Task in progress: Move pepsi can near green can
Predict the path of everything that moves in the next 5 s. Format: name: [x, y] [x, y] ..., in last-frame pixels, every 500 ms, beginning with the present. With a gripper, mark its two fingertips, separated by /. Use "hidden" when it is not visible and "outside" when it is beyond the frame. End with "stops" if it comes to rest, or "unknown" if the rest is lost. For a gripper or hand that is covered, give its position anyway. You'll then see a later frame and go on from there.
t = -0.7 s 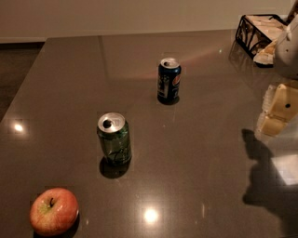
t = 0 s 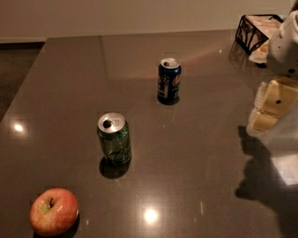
blue Pepsi can: [169, 80] [169, 80] [169, 80] [169, 80] [169, 80] [169, 80] [166, 83] [162, 88] [157, 92] [146, 107] [139, 120]
robot gripper: [252, 132]/[251, 58] [228, 117]/[237, 54] [204, 102]/[223, 50] [183, 91]/[207, 48] [169, 91]/[190, 51] [161, 89]/[179, 54] [156, 89]/[168, 59] [152, 91]/[158, 65] [149, 93]/[149, 72] [139, 110]/[134, 87] [132, 124]/[125, 99]

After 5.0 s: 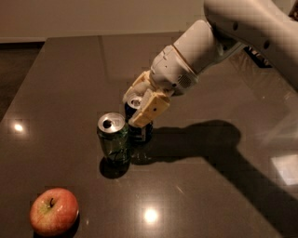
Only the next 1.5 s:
blue Pepsi can: [139, 120] [137, 125] stops
robot gripper: [132, 124]/[125, 99] [130, 130]/[122, 104] [139, 141]/[121, 96] [147, 151]/[122, 87]

